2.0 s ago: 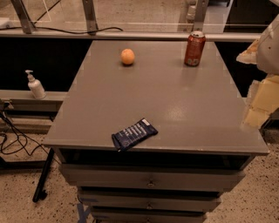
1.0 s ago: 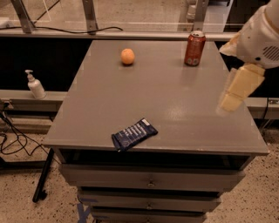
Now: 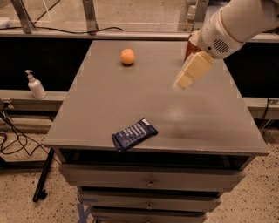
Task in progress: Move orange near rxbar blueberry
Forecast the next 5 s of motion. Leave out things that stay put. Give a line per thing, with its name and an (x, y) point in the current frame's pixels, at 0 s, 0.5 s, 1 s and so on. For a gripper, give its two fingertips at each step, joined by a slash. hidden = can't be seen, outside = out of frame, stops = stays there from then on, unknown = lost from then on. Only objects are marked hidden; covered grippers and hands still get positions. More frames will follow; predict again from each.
orange: (128, 57) (128, 57) (128, 57) (128, 57) (128, 57) (128, 57) (128, 57) (128, 57) (130, 56) (138, 51) (145, 61)
white gripper with yellow fingers: (176, 88)/(190, 39) (157, 82)/(176, 37) (139, 76)/(162, 36) (124, 71)/(150, 35) (117, 67)/(143, 38) (110, 62)/(137, 40) (110, 63)/(136, 43) (116, 63)/(136, 47) (123, 61)/(133, 53) (130, 56)/(141, 48) (138, 67)/(148, 56)

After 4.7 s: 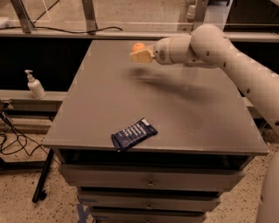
orange: (139, 51) (148, 65) (161, 83) (172, 98) (167, 105) (159, 109) (155, 115) (152, 119) (153, 118) (156, 118) (164, 119)
white gripper with yellow fingers: (132, 56)/(142, 48) (140, 72)/(151, 61) (153, 91)/(165, 76) (164, 107)/(175, 91) (160, 114)/(169, 96) (153, 120)/(161, 101) (149, 126)/(157, 106) (147, 130)/(154, 109) (147, 129)/(154, 108) (148, 131)/(154, 106) (150, 137)/(154, 98)

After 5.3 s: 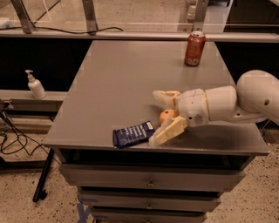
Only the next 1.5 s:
white gripper with yellow fingers: (151, 142)/(154, 94) (160, 135)/(167, 85) (177, 128)/(190, 80) (189, 125)/(204, 79)

